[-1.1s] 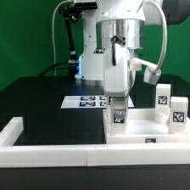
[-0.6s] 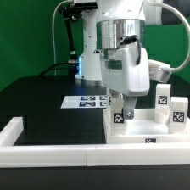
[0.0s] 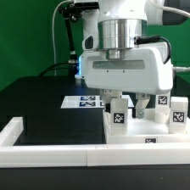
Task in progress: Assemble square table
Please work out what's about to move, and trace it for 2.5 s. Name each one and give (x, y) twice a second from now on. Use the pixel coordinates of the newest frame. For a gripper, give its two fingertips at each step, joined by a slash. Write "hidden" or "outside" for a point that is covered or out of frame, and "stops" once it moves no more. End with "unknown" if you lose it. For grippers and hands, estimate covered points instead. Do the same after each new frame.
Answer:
white square table with legs: (145, 122) (145, 122) (145, 122) (145, 122) (142, 123) (138, 124)
gripper: (112, 112)/(136, 117) (106, 113)/(138, 116) (103, 114)/(137, 115) (111, 114)/(127, 115) (105, 114)/(120, 115) (98, 114)/(111, 116)

